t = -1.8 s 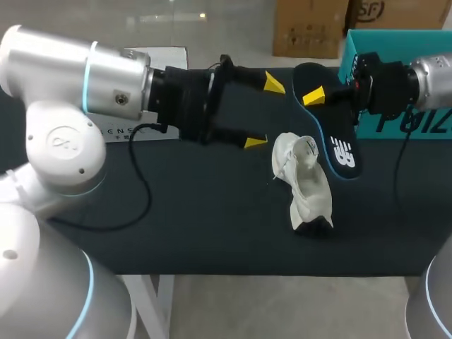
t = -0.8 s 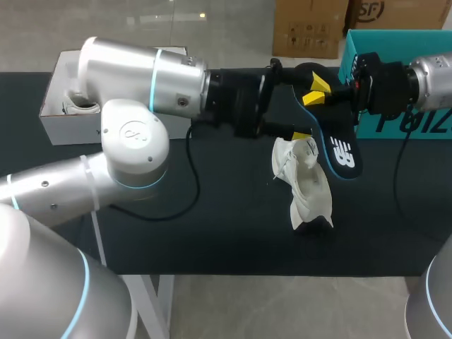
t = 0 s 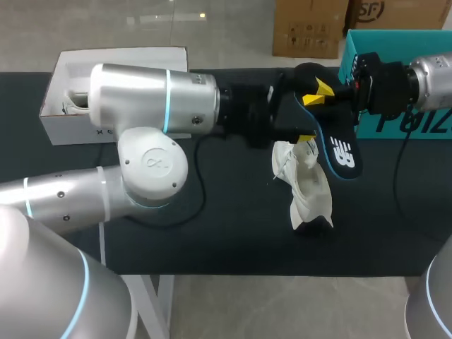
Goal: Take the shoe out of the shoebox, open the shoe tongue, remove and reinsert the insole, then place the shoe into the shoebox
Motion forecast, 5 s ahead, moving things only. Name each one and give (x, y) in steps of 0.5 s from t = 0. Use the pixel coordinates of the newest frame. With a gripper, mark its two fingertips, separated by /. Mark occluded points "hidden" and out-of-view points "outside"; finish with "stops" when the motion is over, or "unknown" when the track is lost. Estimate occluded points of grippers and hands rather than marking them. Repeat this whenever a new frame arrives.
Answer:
black insole with blue edge: (328, 120) (328, 120) (328, 120) (328, 120) (328, 120) (326, 123) (321, 129) (313, 138) (309, 145) (310, 147) (311, 148)
robot's left gripper: (330, 95)/(315, 132) (317, 105)/(305, 131) (320, 104)/(310, 124) (323, 110)/(317, 120) (320, 114)/(320, 115) (320, 114)/(319, 116) (315, 122)/(314, 123) (304, 128)/(303, 130) (300, 132)/(299, 134) (303, 138)/(301, 139) (304, 135)/(303, 137)
robot's right gripper: (303, 102)/(303, 104) (303, 102)/(303, 104) (303, 102)/(303, 104) (303, 102)/(303, 104) (304, 102)/(304, 104) (304, 101)/(304, 106) (339, 105)/(344, 128) (366, 142)/(378, 157) (388, 153)/(403, 155) (401, 157)/(418, 155) (401, 158)/(418, 156)

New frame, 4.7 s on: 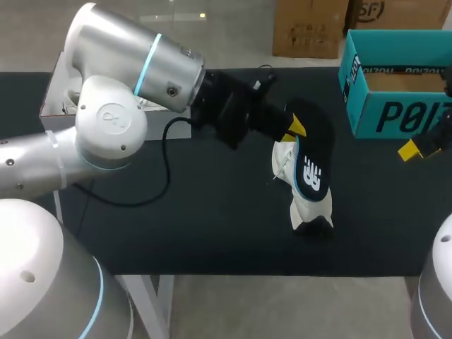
black insole with blue edge: (311, 148) (311, 148) (311, 148) (309, 169) (311, 186) (313, 198) (315, 200) (312, 195) (311, 187) (312, 183) (313, 186)
robot's left gripper: (303, 135)/(302, 137) (304, 135)/(303, 137) (304, 135)/(303, 137) (300, 157)/(299, 159) (304, 174)/(303, 176) (305, 192)/(304, 194) (308, 194)/(307, 195) (310, 190)/(309, 191) (305, 189)/(305, 191) (309, 183)/(308, 185) (308, 176)/(305, 188)

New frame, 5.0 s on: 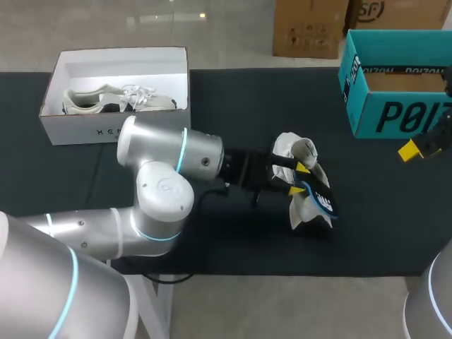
black insole with blue edge: (313, 186) (313, 186) (313, 184) (309, 180) (307, 178) (307, 180) (306, 180) (304, 177) stops
robot's left gripper: (308, 176)/(305, 188) (309, 178)/(304, 194) (311, 183)/(309, 187) (309, 181)/(308, 182) (302, 178)/(301, 179) (307, 169)/(298, 189) (310, 180)/(308, 185) (304, 177)/(303, 179) (305, 173)/(301, 182) (307, 176)/(301, 188) (303, 182)/(302, 184)

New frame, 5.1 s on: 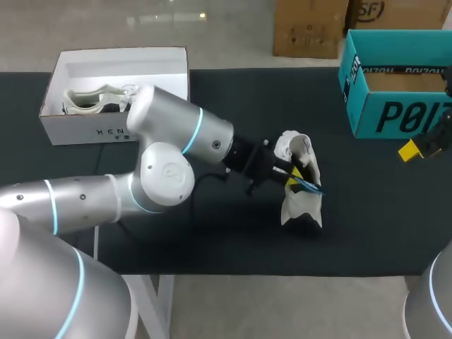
robot's left gripper: (301, 180)/(300, 181) (306, 176)/(301, 185) (309, 174)/(298, 196) (310, 188)/(309, 191) (304, 183)/(303, 185) (312, 173)/(303, 189) (314, 172)/(303, 193) (312, 189)/(311, 190) (308, 186)/(308, 187) (311, 182)/(308, 188) (317, 162)/(301, 194)

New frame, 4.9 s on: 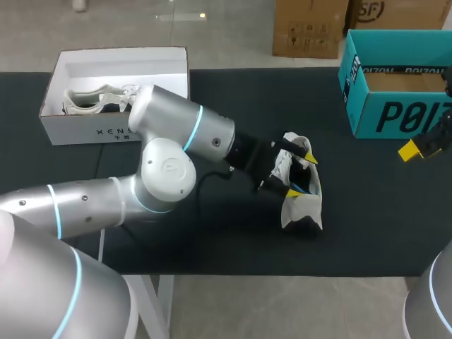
robot's left gripper: (315, 166)/(302, 192) (311, 169)/(286, 198) (307, 167)/(273, 188) (311, 175)/(273, 184) (309, 172)/(270, 175) (304, 185)/(288, 186) (287, 189)/(286, 189) (293, 194)/(293, 194) (300, 191)/(300, 191) (303, 193)/(303, 193) (307, 197)/(307, 197)

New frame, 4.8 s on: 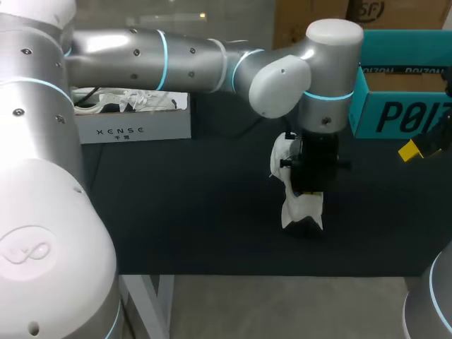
robot's left gripper: (310, 200)/(310, 200) (300, 192)/(300, 192) (300, 193)/(300, 193) (299, 194)/(299, 194) (296, 195)/(296, 195) (295, 194)/(295, 194) (297, 198)/(297, 198) (299, 201)/(299, 201) (307, 212)/(307, 212) (301, 204)/(301, 204) (304, 211)/(304, 211)

